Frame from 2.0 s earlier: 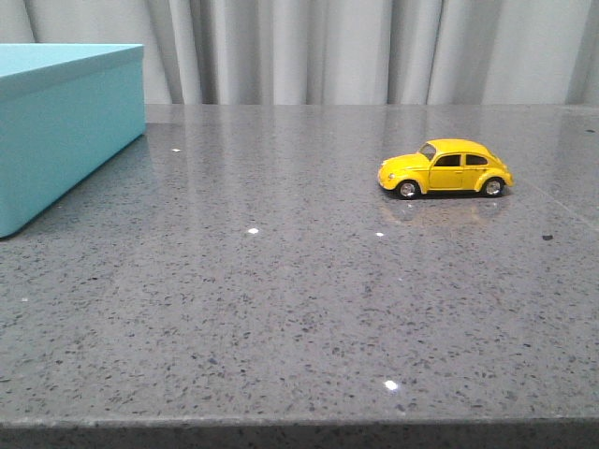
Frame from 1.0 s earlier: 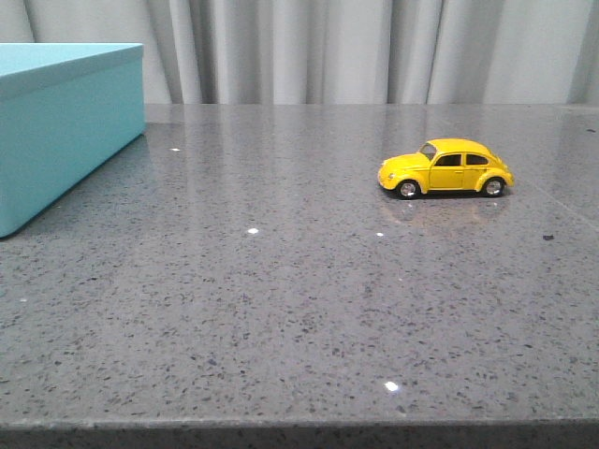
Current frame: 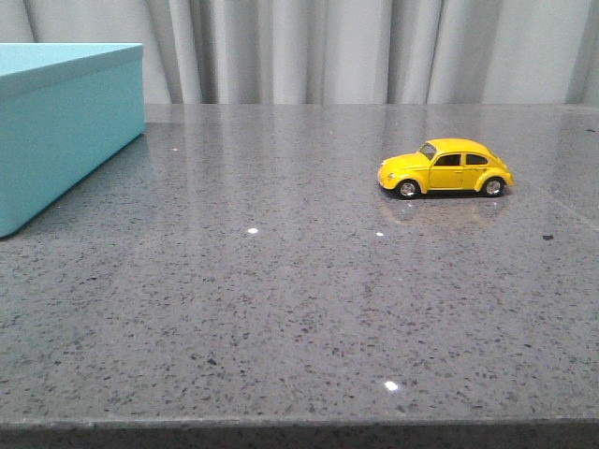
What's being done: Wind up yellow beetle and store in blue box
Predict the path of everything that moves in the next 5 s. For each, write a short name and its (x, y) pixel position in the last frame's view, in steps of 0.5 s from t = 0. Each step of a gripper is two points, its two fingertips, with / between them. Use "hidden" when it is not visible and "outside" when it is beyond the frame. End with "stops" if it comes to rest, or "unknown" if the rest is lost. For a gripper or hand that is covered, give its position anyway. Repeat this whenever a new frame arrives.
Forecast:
yellow toy beetle car: (446, 169) (446, 169) (446, 169) (446, 169) (446, 169) (446, 169) (460, 169) (529, 167) (460, 168) (392, 169) (209, 176)
robot's right gripper: outside outside outside outside (428, 79)/(497, 95) (401, 124)/(469, 137) (406, 144)/(474, 154) (486, 147)/(558, 149) (556, 133)/outside (576, 15)/outside outside

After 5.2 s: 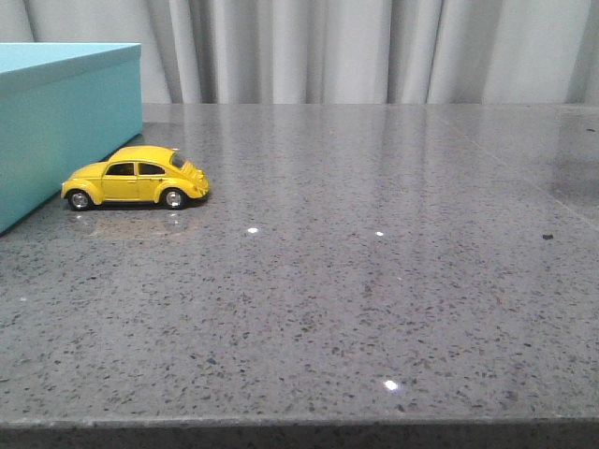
yellow toy beetle car: (136, 179) (136, 179) (136, 179) (136, 179) (134, 181) (167, 54) hidden hidden hidden hidden hidden
robot's left gripper: outside outside (165, 97)/(169, 122) (171, 148)/(174, 172) (171, 151)/(173, 166) (192, 17)/(202, 25) outside outside outside outside outside

